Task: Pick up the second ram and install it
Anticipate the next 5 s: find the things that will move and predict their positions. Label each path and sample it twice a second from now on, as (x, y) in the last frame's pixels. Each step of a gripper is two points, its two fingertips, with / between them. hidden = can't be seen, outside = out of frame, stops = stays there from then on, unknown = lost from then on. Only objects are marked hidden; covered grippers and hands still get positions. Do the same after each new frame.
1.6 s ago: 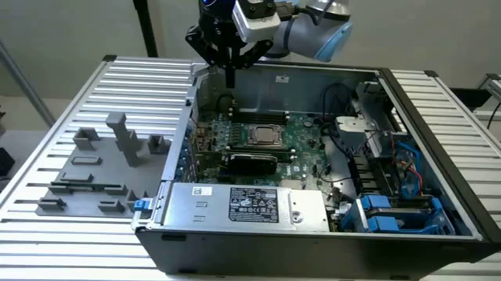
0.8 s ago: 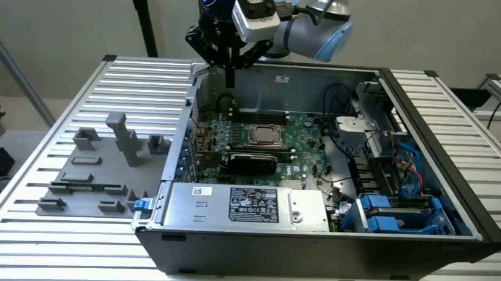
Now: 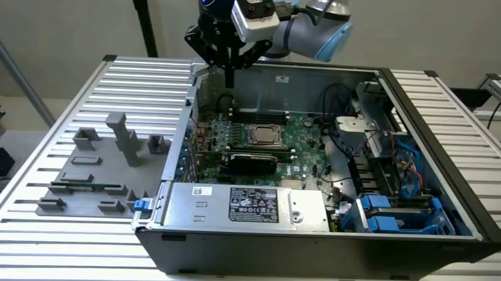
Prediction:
gripper: (231, 86)/(231, 86) (221, 86)/(220, 86) (207, 86)/(207, 86) (194, 86)/(194, 86) (181, 86)/(180, 86) (167, 87)/(167, 87) (154, 88)/(154, 88) (141, 89)/(140, 89) (128, 90)/(127, 90) (114, 91)/(114, 91) (101, 92)/(101, 92)

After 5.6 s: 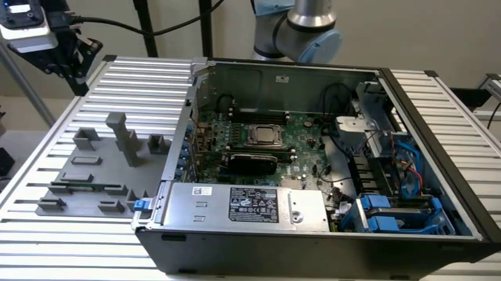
gripper: (85, 94)/(85, 94) (74, 97)/(74, 97) (67, 101)/(67, 101) (60, 106)/(60, 105) (55, 110)/(54, 110) (51, 115)/(50, 115) (48, 119)/(48, 119) (45, 124)/(44, 124) (43, 128)/(43, 128) stops

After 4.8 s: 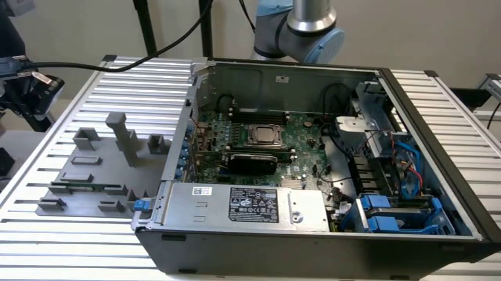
gripper: (45, 128)/(45, 128) (45, 128)/(45, 128) (45, 128)/(45, 128) (47, 129)/(47, 129) (51, 131)/(51, 131) (54, 134)/(54, 134) (56, 137)/(56, 137) (58, 140)/(57, 140) (59, 142)/(59, 142) (60, 145)/(60, 145) (62, 147)/(61, 147)

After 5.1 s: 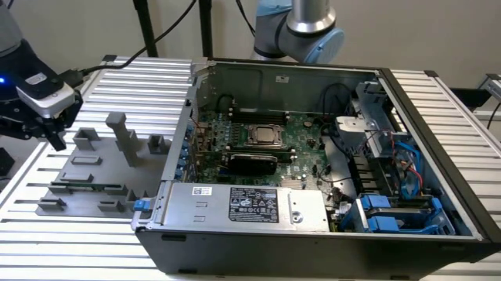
gripper: (62, 147)/(61, 147) (63, 150)/(63, 150) (64, 152)/(64, 152) (66, 154)/(65, 154) (67, 156)/(67, 157) (68, 159)/(68, 159) (69, 161)/(69, 161) (71, 163)/(70, 163) (72, 164)/(71, 165) stops

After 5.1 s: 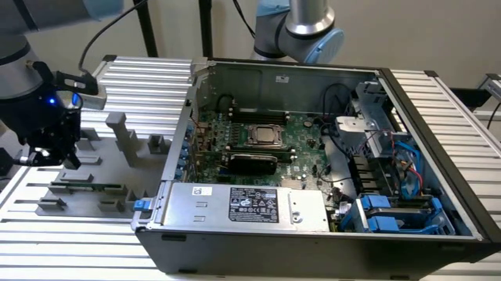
gripper: (74, 168)/(74, 168) (76, 168)/(76, 169) (77, 169)/(77, 169) (80, 167)/(77, 173) (83, 167)/(77, 179) (86, 169)/(78, 183) (88, 172)/(80, 186) (90, 174)/(83, 188) (91, 177)/(85, 191) stops

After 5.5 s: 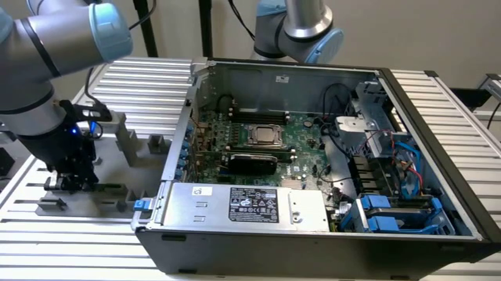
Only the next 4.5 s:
green RAM stick: (86, 187) (86, 187) (87, 186) (88, 185) (86, 183) (85, 181) (83, 179) (80, 174) (77, 168) (74, 162)
gripper: (93, 183)/(89, 192) (93, 185)/(90, 192) (92, 187)/(91, 190) (92, 188)/(91, 189) (92, 187)/(91, 189) (90, 185)/(89, 186) (88, 181)/(87, 183) (85, 177)/(84, 178) (81, 170)/(80, 172) (76, 162)/(75, 164)

